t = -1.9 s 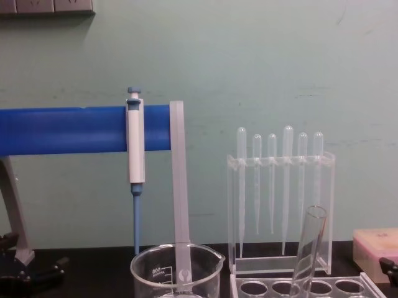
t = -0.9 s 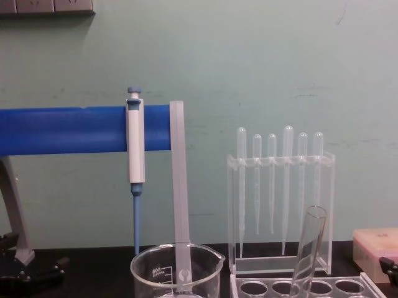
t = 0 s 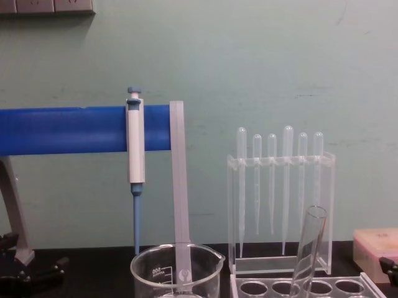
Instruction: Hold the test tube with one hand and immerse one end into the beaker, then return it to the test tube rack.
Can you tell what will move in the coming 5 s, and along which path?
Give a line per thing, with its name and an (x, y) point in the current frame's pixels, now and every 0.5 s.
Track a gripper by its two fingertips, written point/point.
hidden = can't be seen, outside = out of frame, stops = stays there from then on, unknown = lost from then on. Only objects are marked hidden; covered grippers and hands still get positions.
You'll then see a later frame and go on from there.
robot's right gripper: (387, 265)/outside (387, 265)/outside (387, 265)/outside outside outside (344, 288)/(353, 236) (306, 287)/(316, 235) (296, 285)/(308, 233) (290, 279)/(302, 231) (291, 274)/(301, 234) (295, 262)/(300, 244)

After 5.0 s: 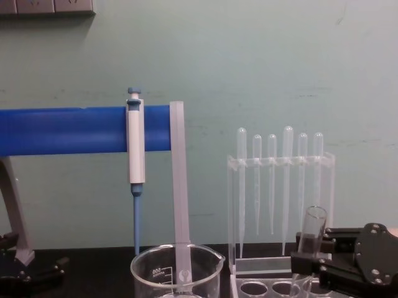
glass test tube: (303, 278) (307, 261) (299, 229) (295, 200) (295, 180) (296, 174) stops
robot's right gripper: (295, 262)/(300, 244) (298, 240)/(301, 229) (290, 201)/(294, 194) (284, 168)/(287, 163) (285, 148)/(289, 143) (287, 142)/(291, 137) stops

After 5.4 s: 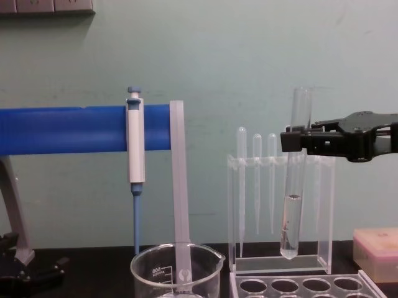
glass test tube: (296, 173) (274, 155) (252, 137) (231, 119) (192, 134) (184, 176) (183, 209) (179, 230) (176, 249) (182, 254) (181, 255)
robot's right gripper: (287, 142)/(291, 137) (287, 142)/(291, 137) (281, 128)/(284, 123) (224, 86)/(228, 83) (174, 93)/(178, 90) (174, 146)/(178, 141) (171, 202)/(175, 194) (168, 213)/(172, 204) (164, 230)/(168, 221) (169, 235)/(173, 226) (169, 236)/(173, 227)

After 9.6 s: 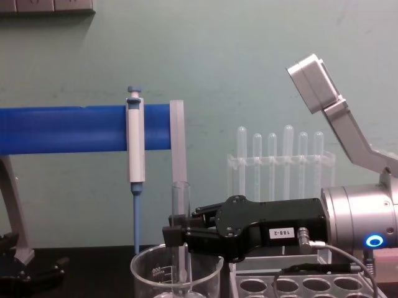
glass test tube: (181, 255) (179, 245) (180, 206) (206, 168) (289, 183) (313, 208) (305, 225) (303, 241) (304, 255) (302, 262) (305, 278)
robot's right gripper: (169, 235)/(173, 227) (167, 226)/(171, 217) (168, 178)/(172, 170) (196, 137)/(199, 130) (279, 151)/(280, 143) (303, 176)/(305, 168) (295, 193)/(297, 185) (292, 216)/(294, 207) (295, 233)/(297, 224) (293, 242)/(295, 233) (288, 250)/(295, 224)

